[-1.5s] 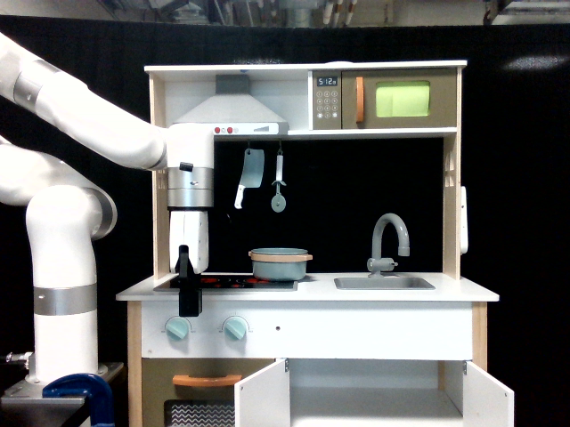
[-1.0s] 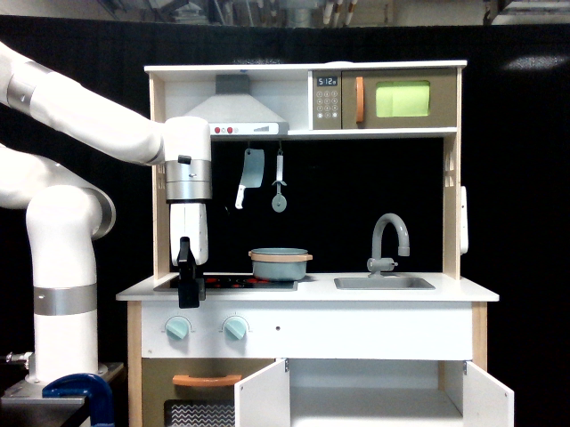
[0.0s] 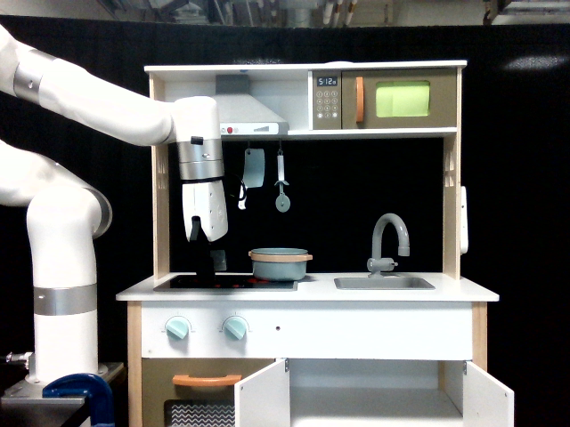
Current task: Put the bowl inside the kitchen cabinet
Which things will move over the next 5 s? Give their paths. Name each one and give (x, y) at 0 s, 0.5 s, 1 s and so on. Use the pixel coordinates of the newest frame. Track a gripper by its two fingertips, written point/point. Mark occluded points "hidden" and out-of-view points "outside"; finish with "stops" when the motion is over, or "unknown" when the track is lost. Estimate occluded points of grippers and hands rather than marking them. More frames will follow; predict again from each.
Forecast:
gripper: (220, 264)/(207, 275) (233, 243)/(223, 257) (248, 232)/(231, 249) (256, 226)/(248, 247) (257, 229)/(258, 254) (267, 225)/(256, 251) (272, 224)/(261, 249) (269, 229)/(270, 256) (271, 227)/(266, 255) (272, 227)/(264, 254) (273, 234)/(266, 262)

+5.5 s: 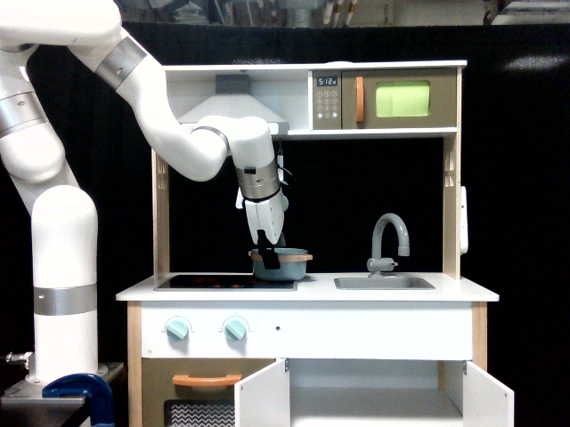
teal toy pot with orange handles: (280, 264) (280, 264) (287, 257) (284, 257) (287, 248) (296, 262) (305, 275) (291, 306) (301, 347) (312, 388) (327, 395)
gripper: (279, 239)/(271, 266) (279, 256)/(278, 262) (278, 260)/(278, 260) (277, 256)/(277, 256) (280, 247)/(280, 247) (291, 255)/(291, 255) (293, 272)/(293, 272) (281, 306)/(281, 306) (280, 355)/(280, 355) (299, 392)/(299, 392) (317, 412)/(317, 412)

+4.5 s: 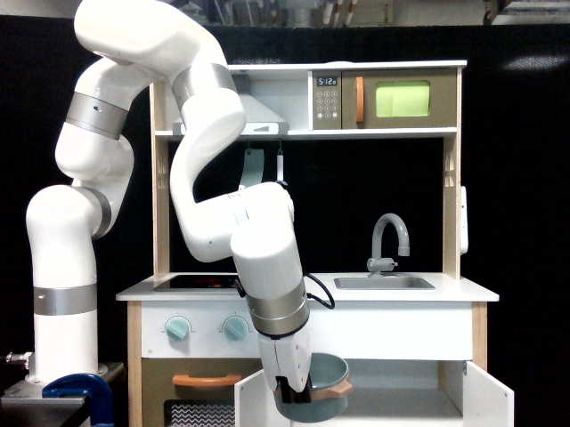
teal toy pot with orange handles: (312, 388) (327, 395) (342, 403) (348, 404) (348, 406) (346, 406) (348, 405) (350, 404) (350, 410) stops
gripper: (299, 392)/(299, 392) (317, 412)/(317, 412) (332, 412)/(332, 412) (340, 412)/(340, 412) (340, 414)/(340, 414) (338, 413)/(338, 413) (341, 412)/(341, 412) (341, 394)/(339, 425) (339, 389)/outside stops

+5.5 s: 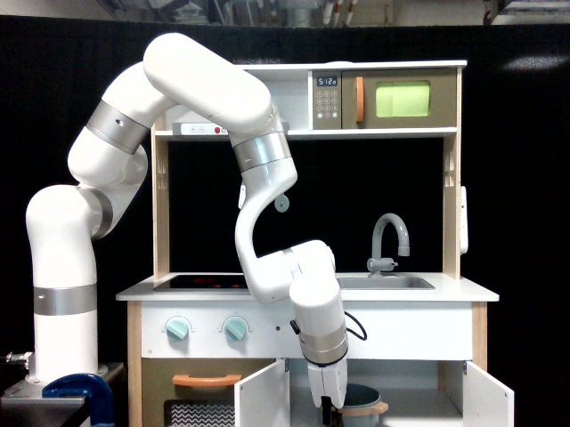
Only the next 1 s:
gripper: (337, 385)/outside (332, 369)/(328, 414) (320, 348)/(313, 393)

